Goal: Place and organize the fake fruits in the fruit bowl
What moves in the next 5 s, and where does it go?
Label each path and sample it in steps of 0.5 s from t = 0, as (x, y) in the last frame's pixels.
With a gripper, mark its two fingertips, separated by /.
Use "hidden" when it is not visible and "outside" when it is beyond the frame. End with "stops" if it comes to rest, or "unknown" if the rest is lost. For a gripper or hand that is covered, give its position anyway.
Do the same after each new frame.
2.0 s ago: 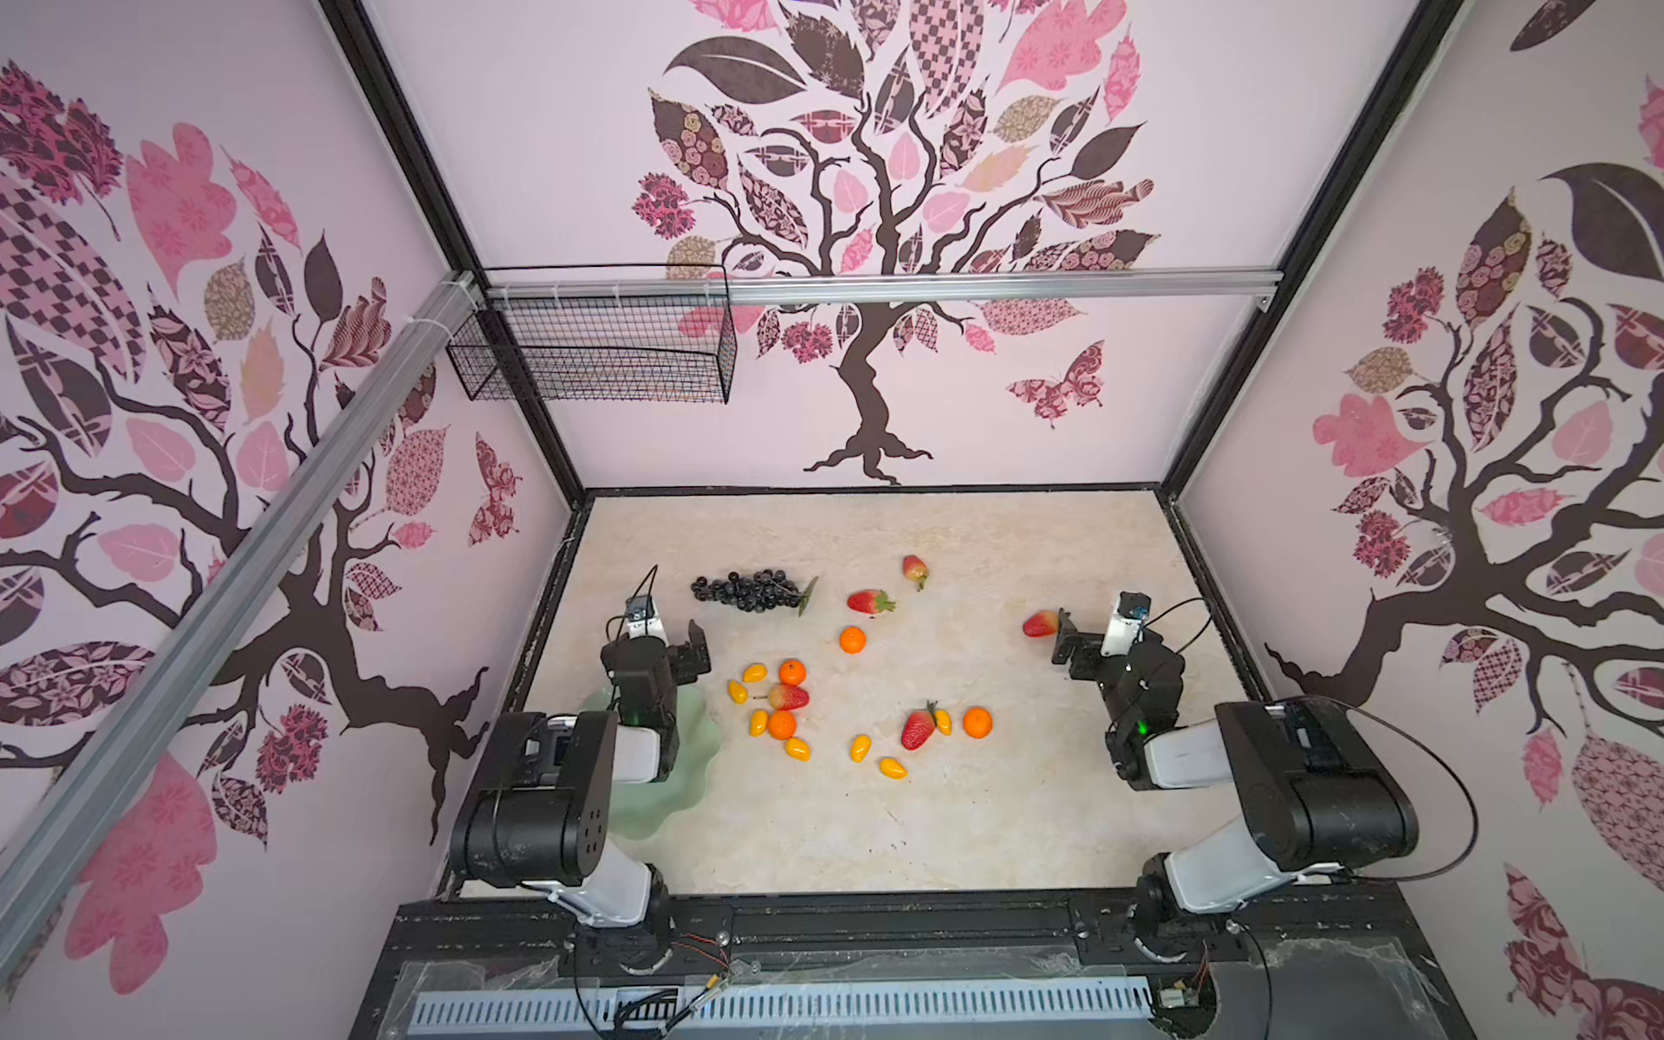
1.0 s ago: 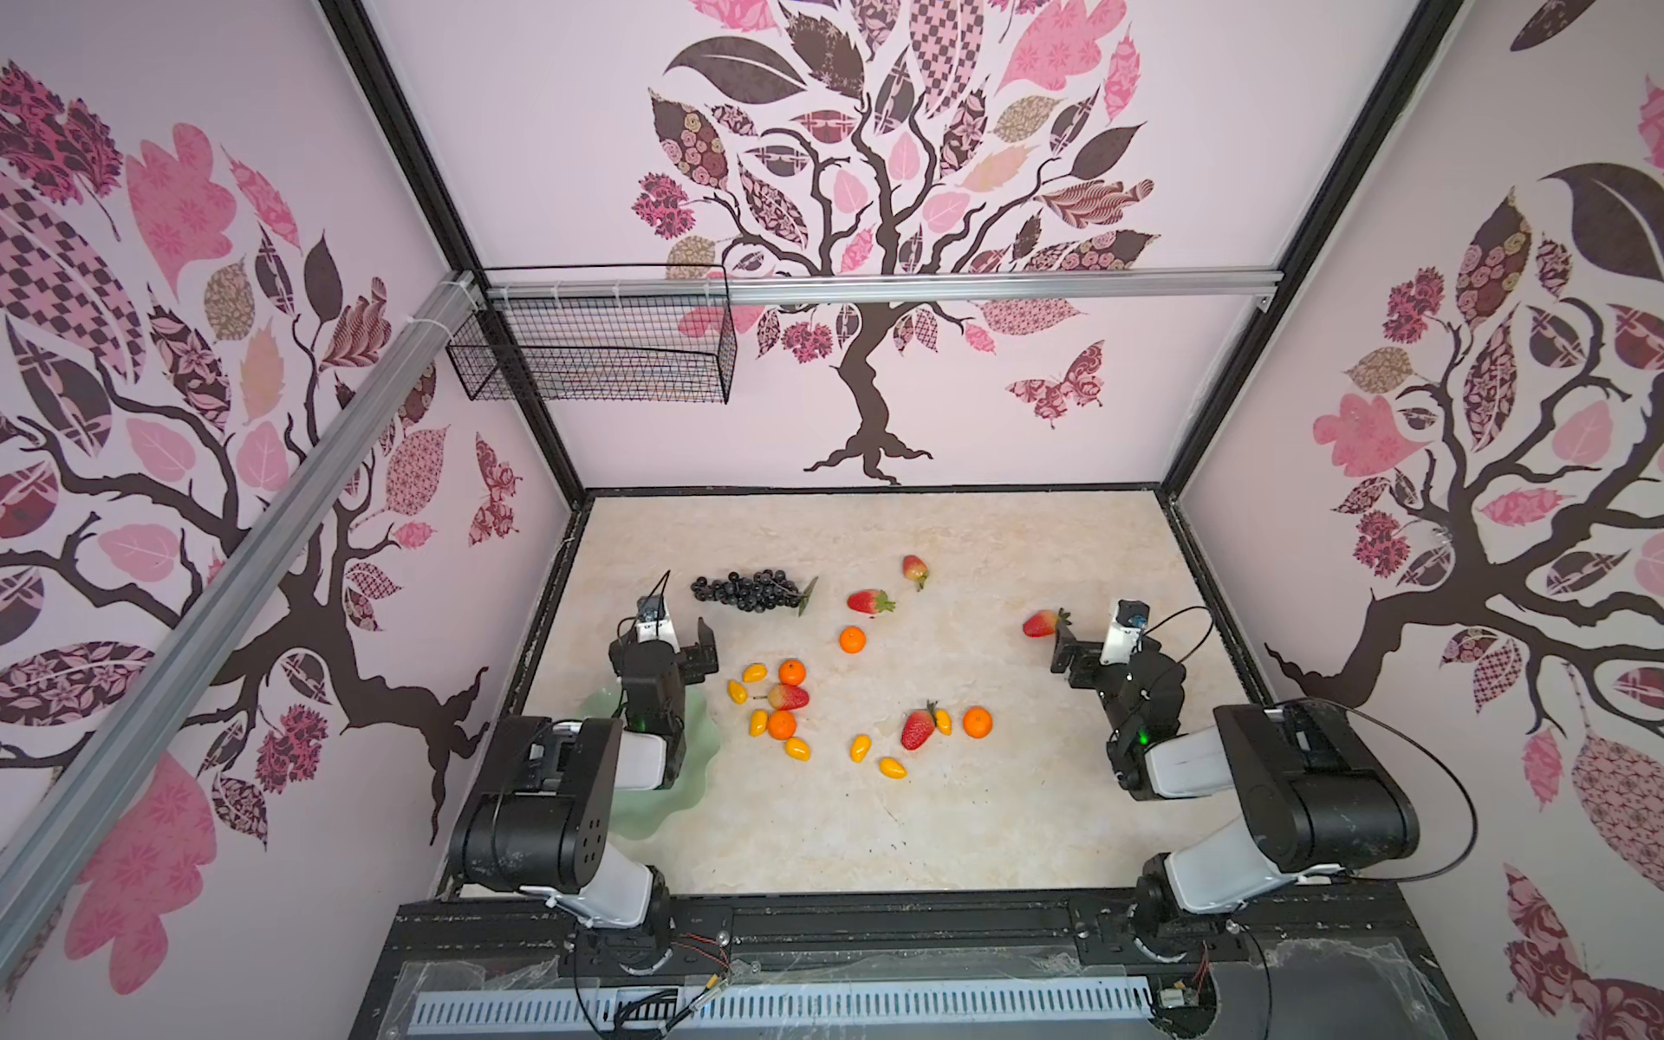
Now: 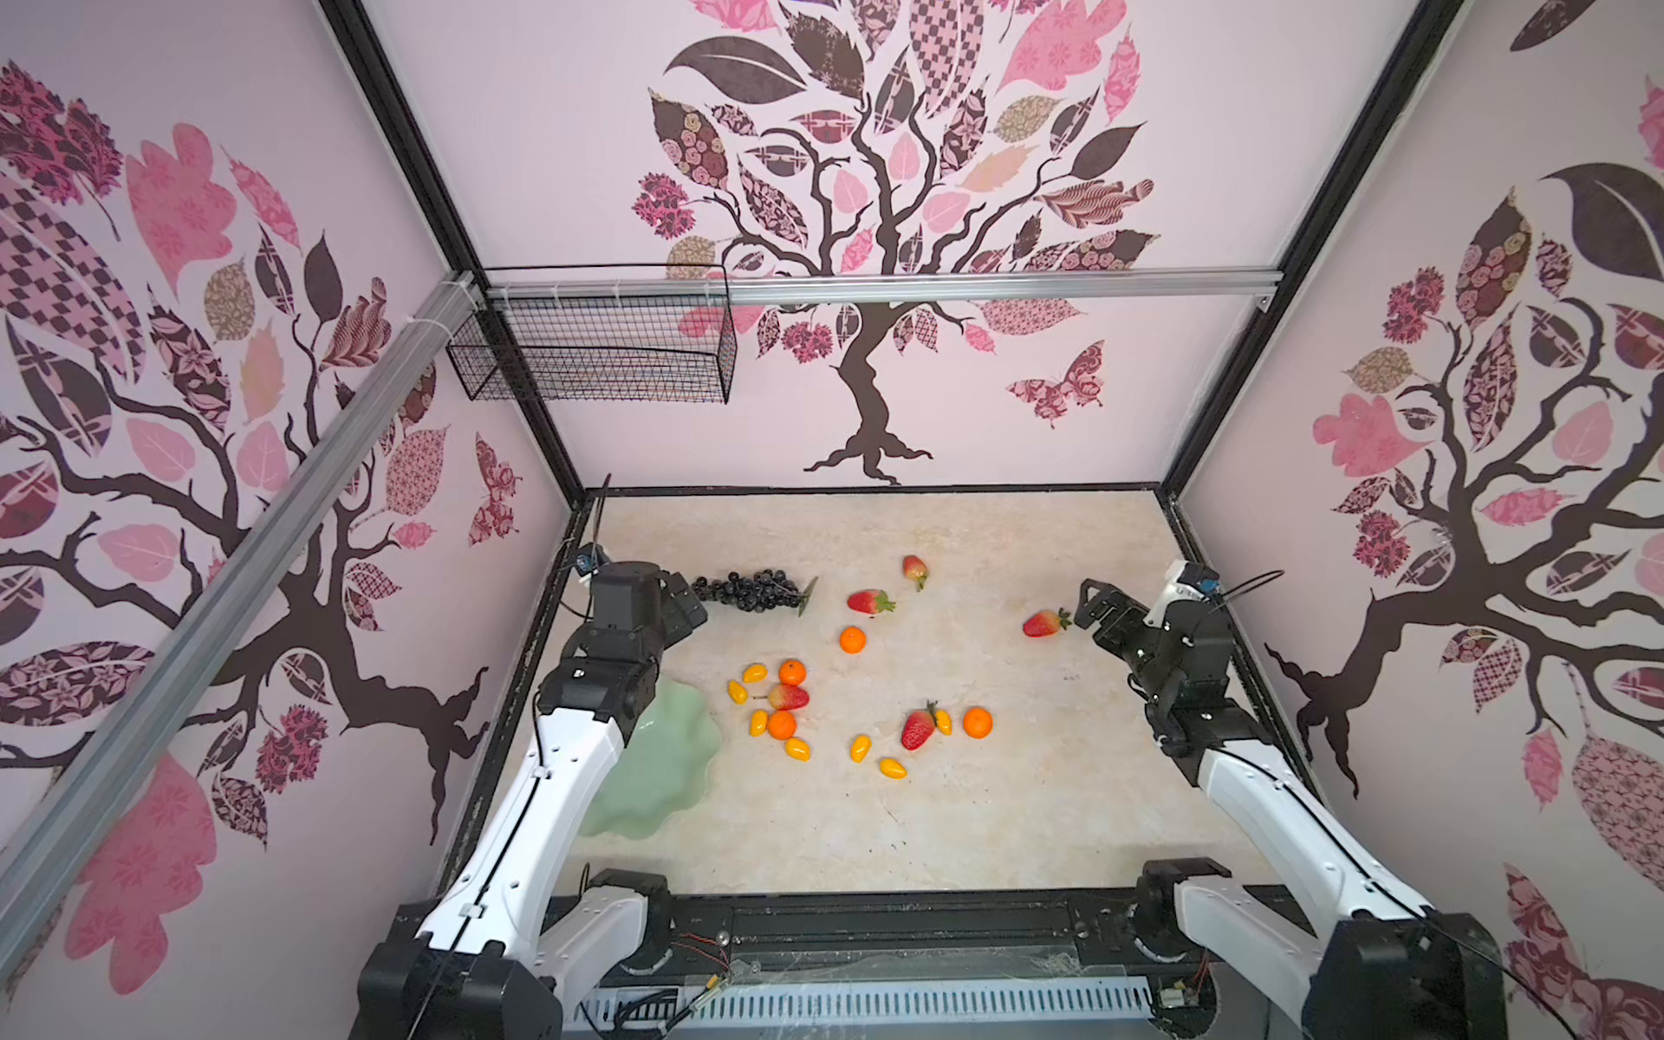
green scalloped fruit bowl: (634, 754) (634, 754) (634, 754) (634, 754) (634, 754) (624, 751) (655, 725) (685, 699) (846, 627) (991, 562) (991, 567)
robot's left gripper: (620, 625)/(683, 588) (646, 706)/(706, 662) (599, 755)/(668, 703) (557, 760)/(634, 708) (555, 751)/(634, 701) (552, 751)/(631, 700) (531, 742)/(614, 689) (538, 715)/(625, 671) (630, 674)/(703, 642) (774, 639)/(845, 635) (843, 598)/(909, 600)
robot's right gripper: (1085, 583)/(1133, 613) (971, 624)/(1018, 647) (788, 732)/(843, 736) (706, 757)/(746, 761) (682, 771)/(706, 772) (684, 774)/(692, 774) (676, 761)/(678, 761) (728, 739)/(730, 738) (897, 668)/(899, 668) (1023, 612)/(1024, 613) (1022, 607)/(1023, 608)

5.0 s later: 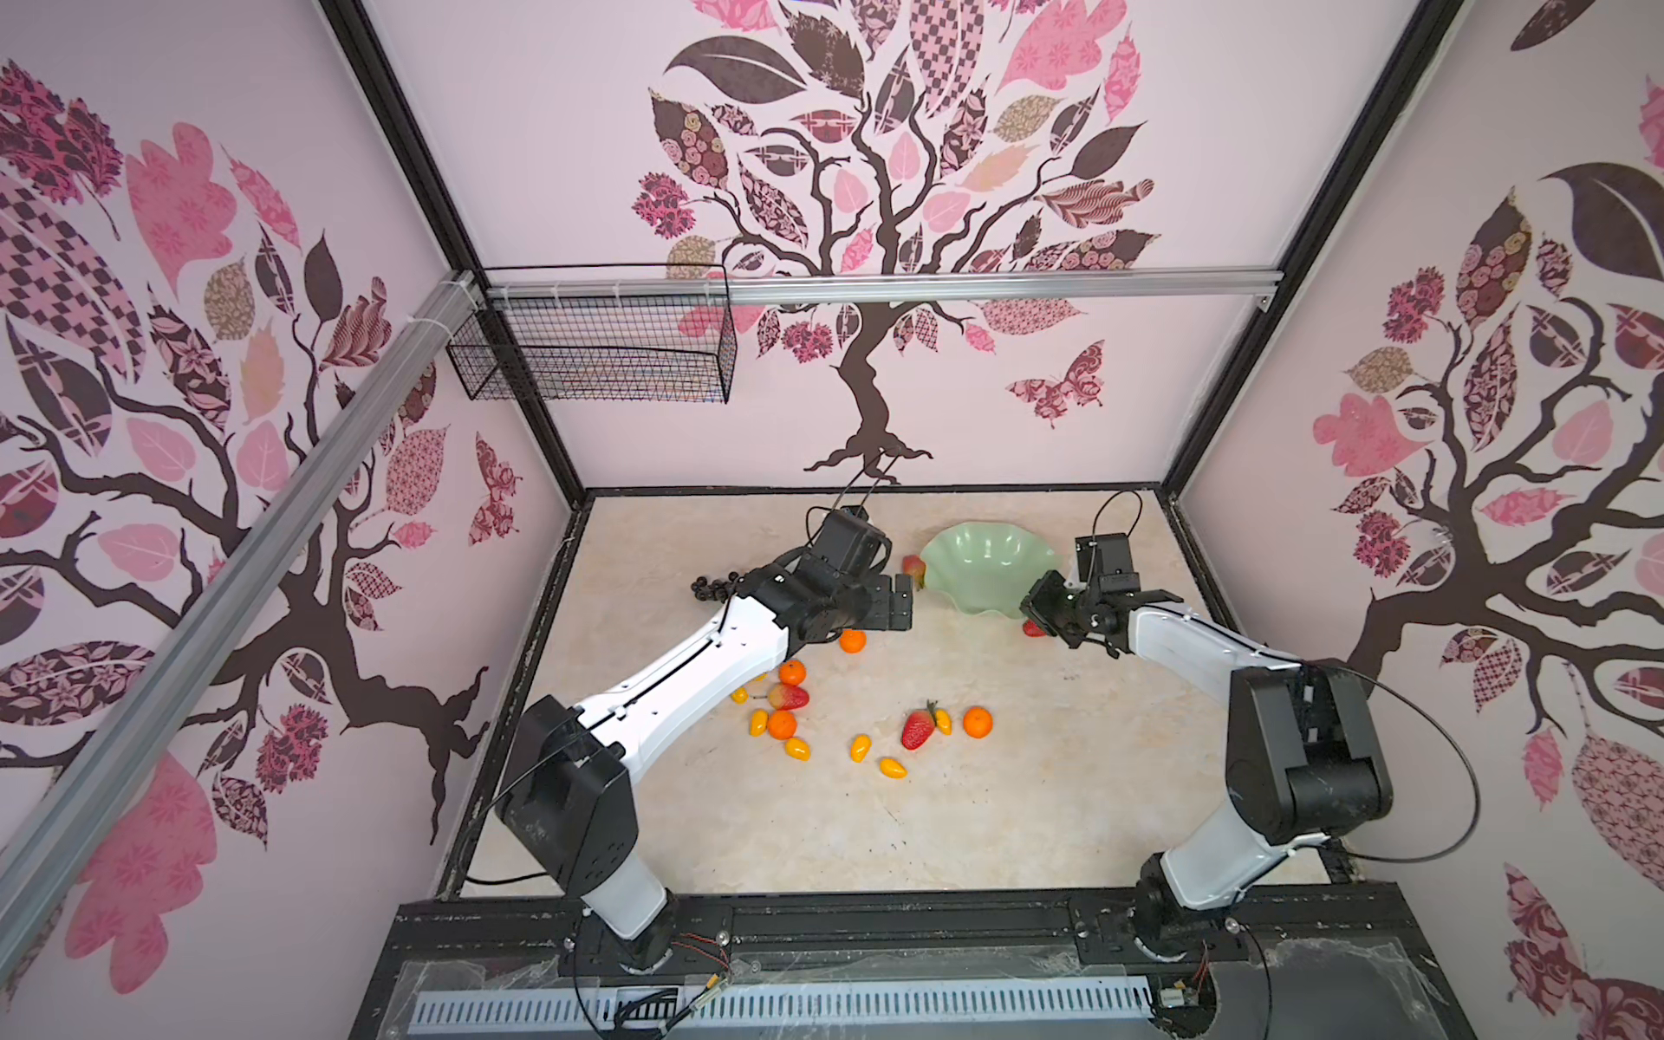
robot's left gripper: (843, 598)/(909, 600) (839, 585)/(901, 585) (840, 583)/(902, 583) (792, 586)/(856, 581) (720, 593)/(769, 563) (714, 583)/(751, 547) (719, 585)/(755, 549) stops
robot's right gripper: (1022, 607)/(1023, 608) (1022, 595)/(1023, 596) (1030, 592)/(1041, 603) (961, 582)/(986, 589) (825, 604)/(858, 594) (803, 610)/(829, 602) (793, 604)/(815, 599) (796, 602)/(813, 599) stops

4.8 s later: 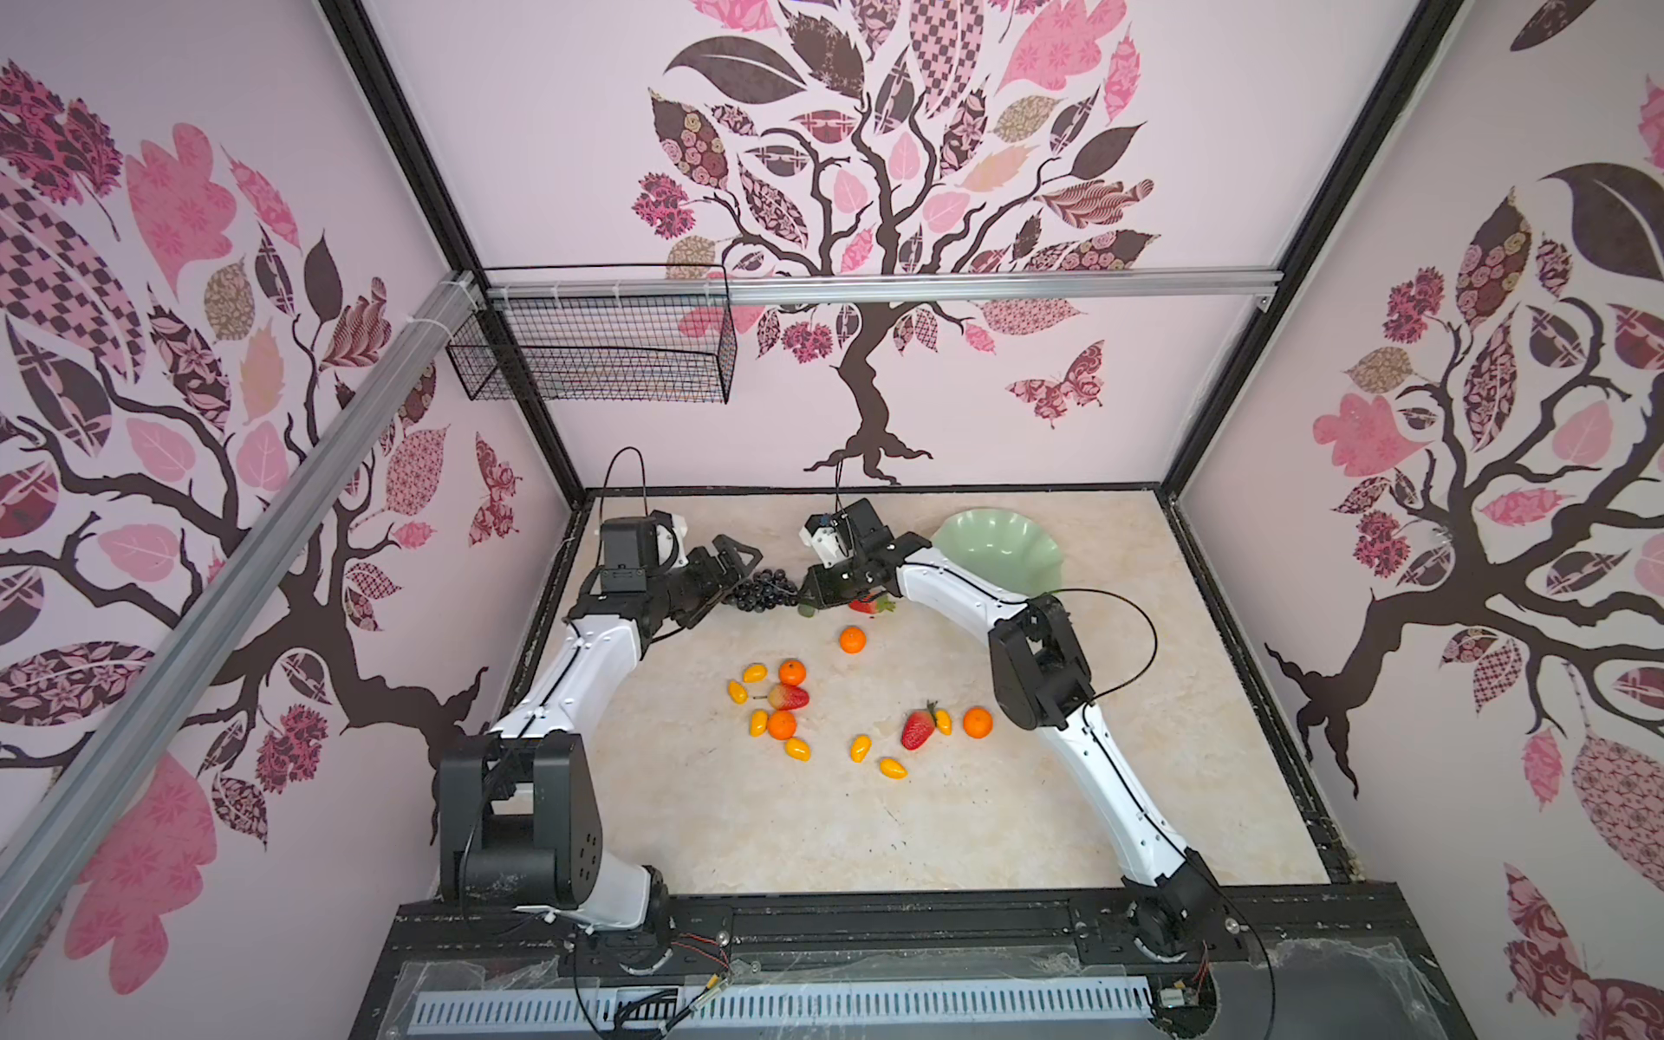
dark grape bunch: (754, 593) (754, 593) (756, 591) (792, 561) (818, 537) (915, 521) (962, 529) (985, 543) (1003, 554) (1012, 556) (1016, 556)
robot's left gripper: (724, 590)/(760, 555) (725, 592)/(761, 557) (725, 593)/(760, 557) (731, 587)/(764, 553) (766, 580)/(802, 555) (840, 559)/(883, 545) (905, 549)/(954, 542) (911, 564)/(961, 561) (913, 576)/(963, 574) (923, 589)/(975, 586) (912, 577)/(966, 578)
robot's right gripper: (796, 600)/(802, 599) (801, 603)/(802, 603) (805, 603)/(806, 603) (800, 545)/(801, 545) (819, 521)/(820, 521) (925, 501)/(926, 501) (994, 516)/(995, 516) (990, 527)/(990, 527) (1025, 539)/(1025, 540) (1047, 538)/(1049, 539) (1037, 528)/(1062, 536)

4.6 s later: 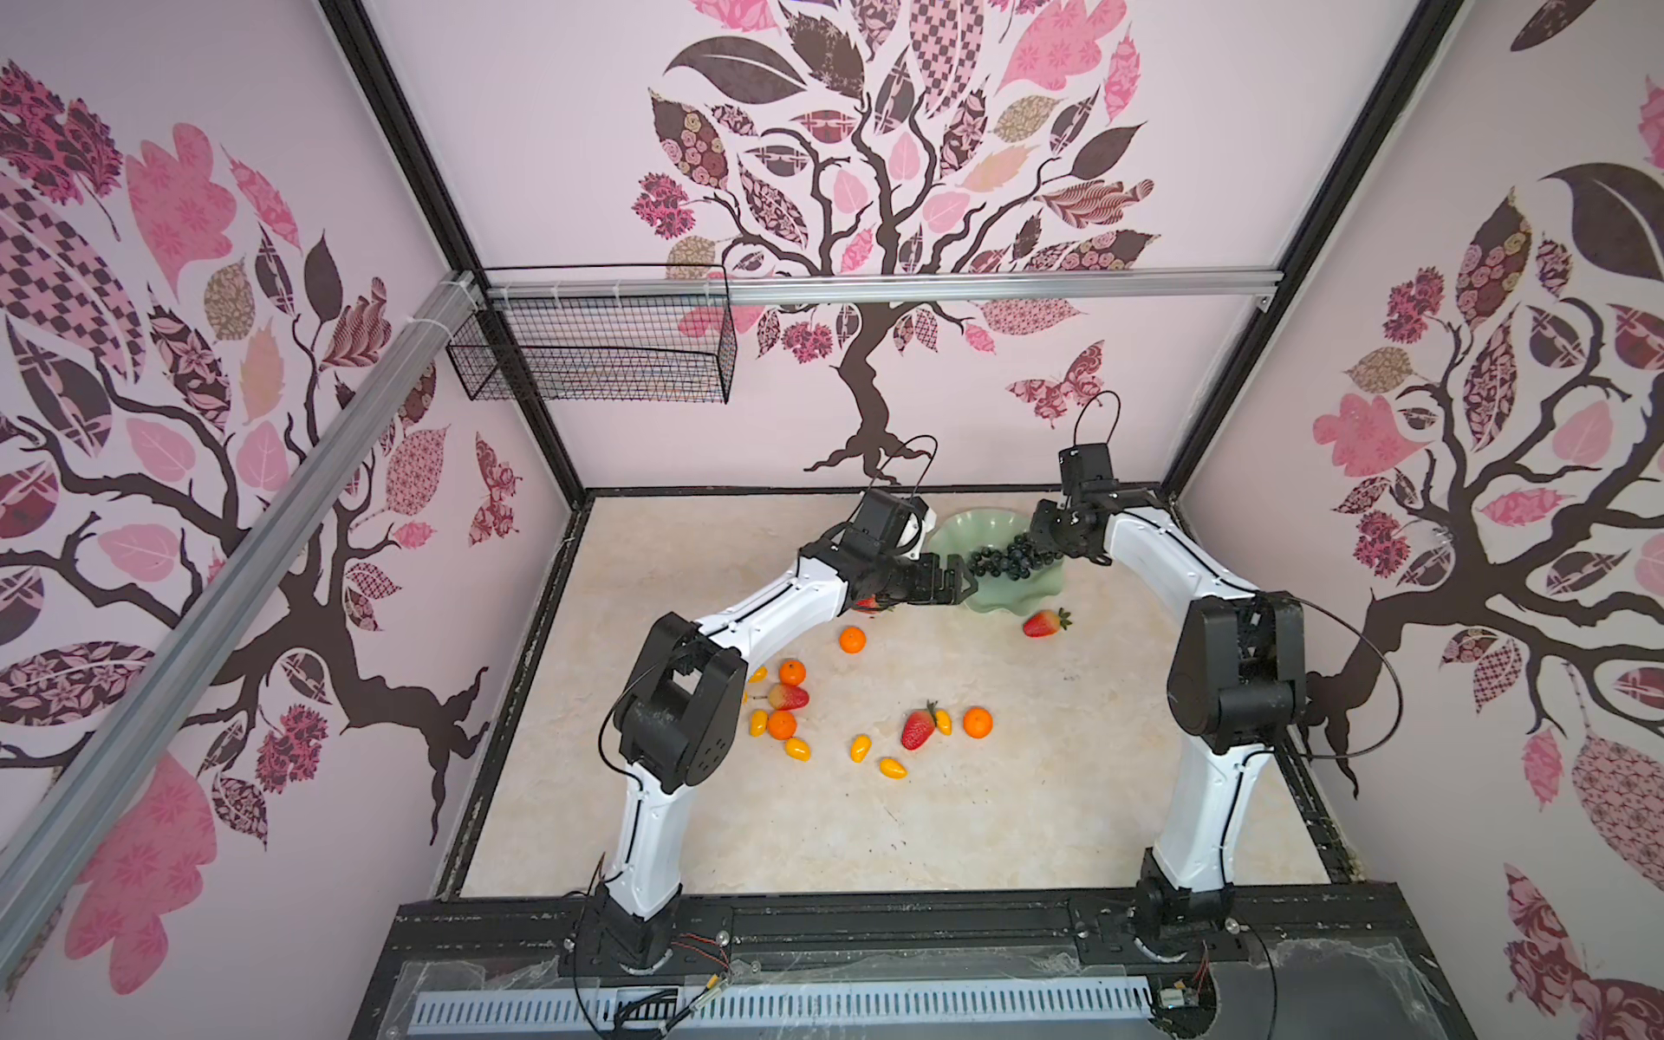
robot's left gripper: (922, 589)/(973, 585) (905, 565)/(961, 568) (877, 555)/(937, 563) (970, 619)/(1027, 644) (998, 600)/(1056, 627) (994, 604)/(1052, 631) (991, 606)/(1050, 633) (989, 611)/(1048, 638) (989, 612)/(1047, 639) (998, 605)/(1059, 629) (990, 575)/(1054, 587)
robot's right gripper: (1045, 534)/(1052, 536) (1036, 529)/(1065, 538) (1070, 563)/(1099, 575) (1103, 619)/(1117, 637) (1078, 602)/(1094, 626) (1061, 605)/(1079, 632) (1052, 601)/(1066, 624) (1053, 611)/(1061, 622) (1057, 621)/(1059, 623) (1063, 624)/(1063, 624) (1090, 611)/(1090, 611)

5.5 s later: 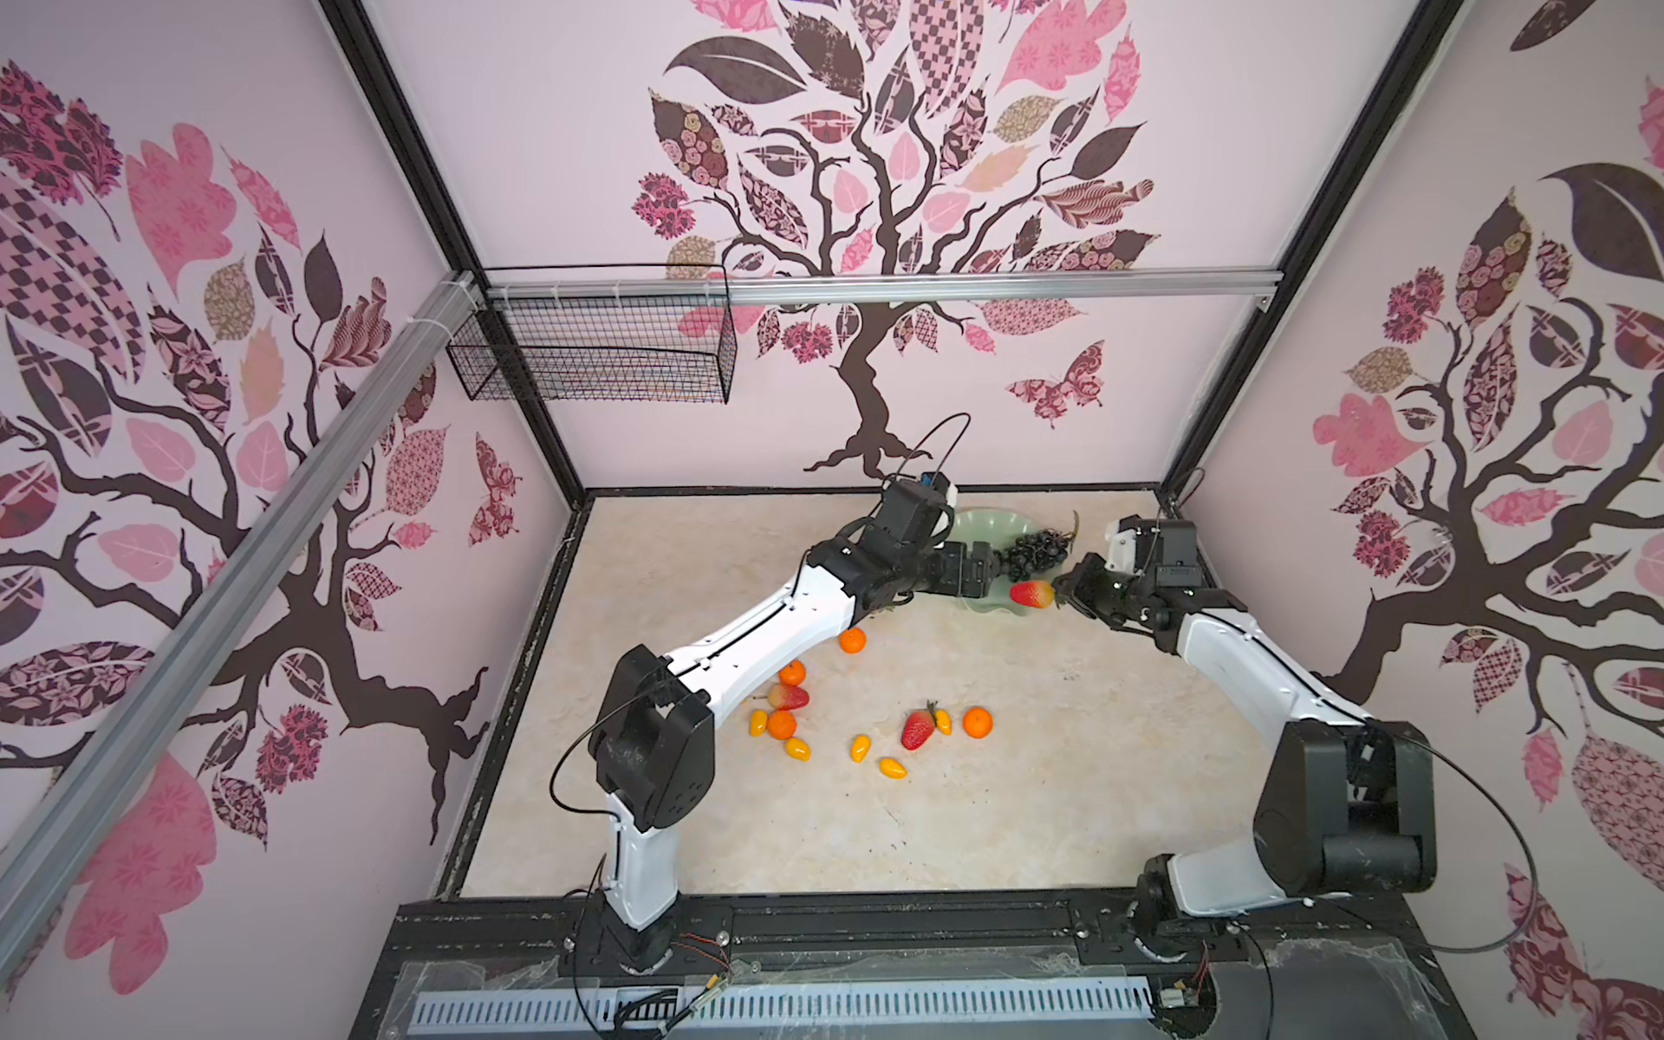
red strawberry: (1035, 595) (996, 562) (987, 537) (979, 521) (973, 538) (978, 551) stops
robot's left gripper: (934, 561)/(995, 566) (895, 543)/(954, 540) (870, 533)/(925, 526) (865, 529)/(919, 522) (868, 529)/(921, 522) (868, 529)/(921, 522) (857, 541)/(912, 536) (857, 620)/(914, 621) (847, 704)/(906, 706) stops
robot's right gripper: (1055, 583)/(1055, 583) (1015, 556)/(1015, 557) (1003, 526)/(1003, 526) (995, 519)/(995, 519) (989, 528)/(991, 535) (989, 524)/(997, 543) (1009, 519)/(1023, 535) (968, 608)/(988, 614) (927, 690)/(955, 698) (920, 696)/(945, 703) (919, 702)/(938, 707)

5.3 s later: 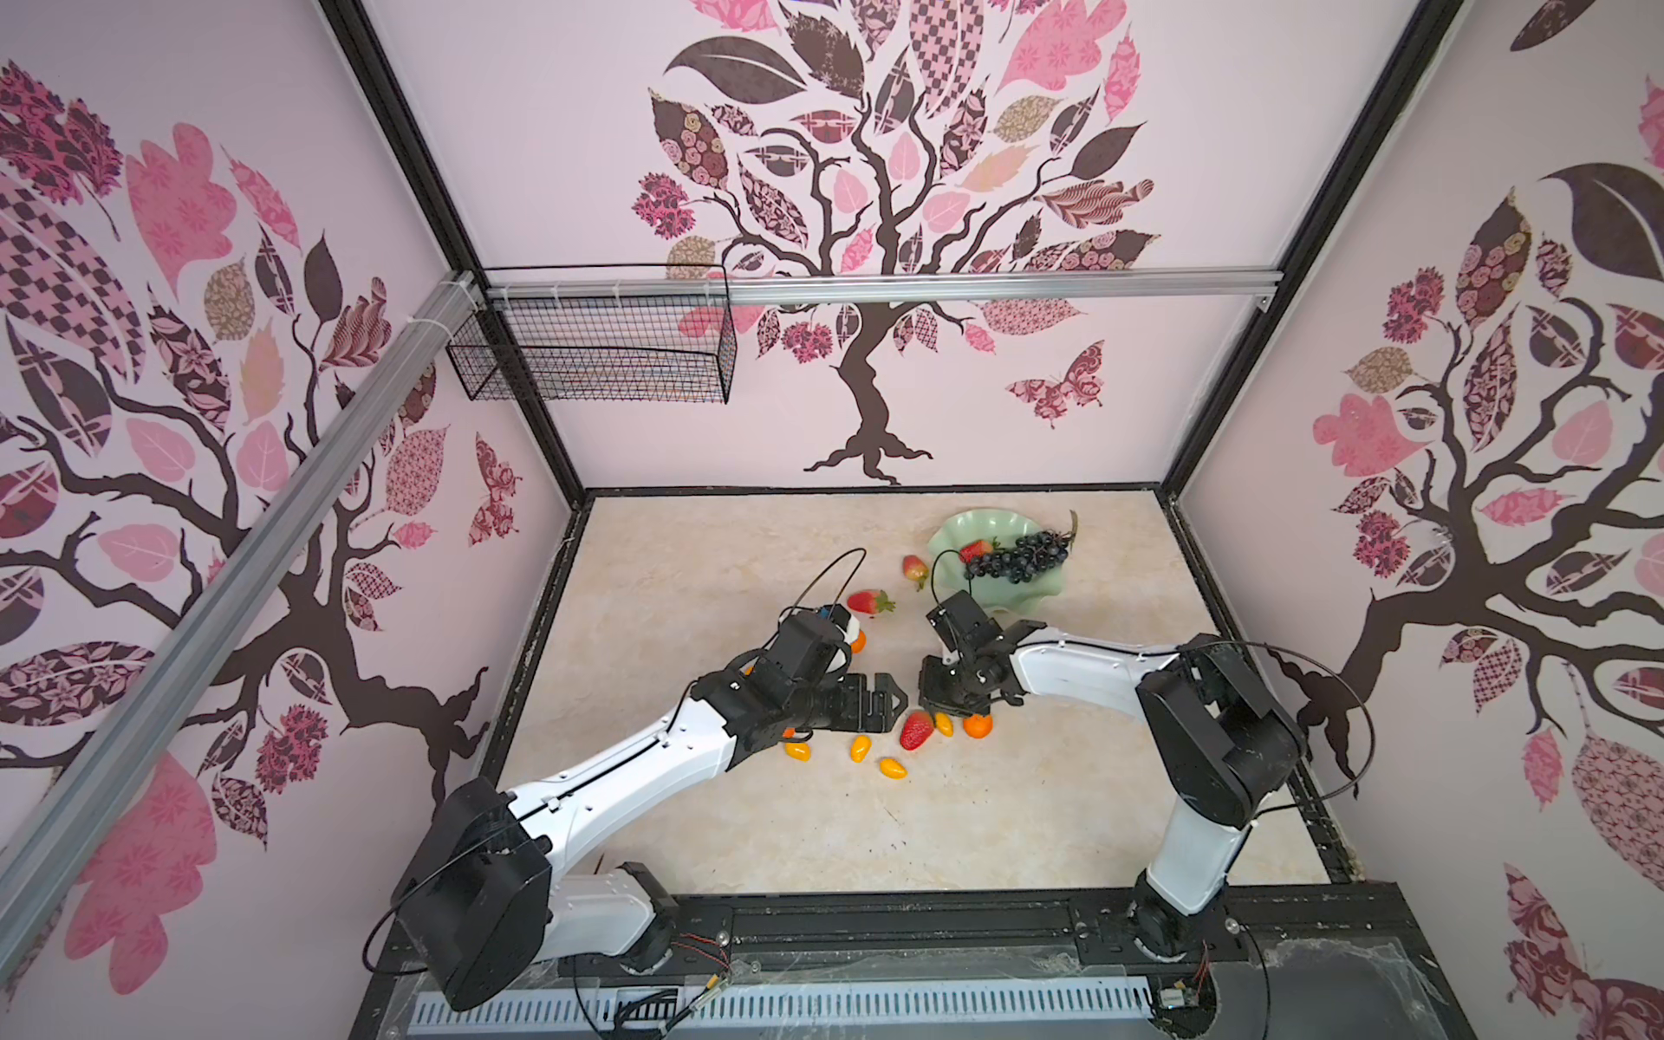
red strawberry: (918, 728) (918, 728) (923, 730) (929, 712) (941, 675) (970, 629) hidden hidden hidden hidden hidden
robot's left gripper: (848, 703)/(906, 704) (847, 704)/(906, 705) (847, 703)/(906, 704) (838, 701)/(898, 701) (852, 652)/(913, 654) (870, 577)/(928, 572) (879, 539)/(931, 525) (874, 542)/(922, 528) stops
robot's right gripper: (919, 703)/(933, 706) (920, 702)/(927, 704) (922, 703)/(925, 704) (919, 684)/(921, 684) (938, 634)/(939, 634) (990, 578)/(990, 578) (1004, 515)/(1005, 515) (983, 498)/(984, 498) (978, 489)/(978, 488) (985, 507)/(986, 506) (974, 524)/(985, 505)

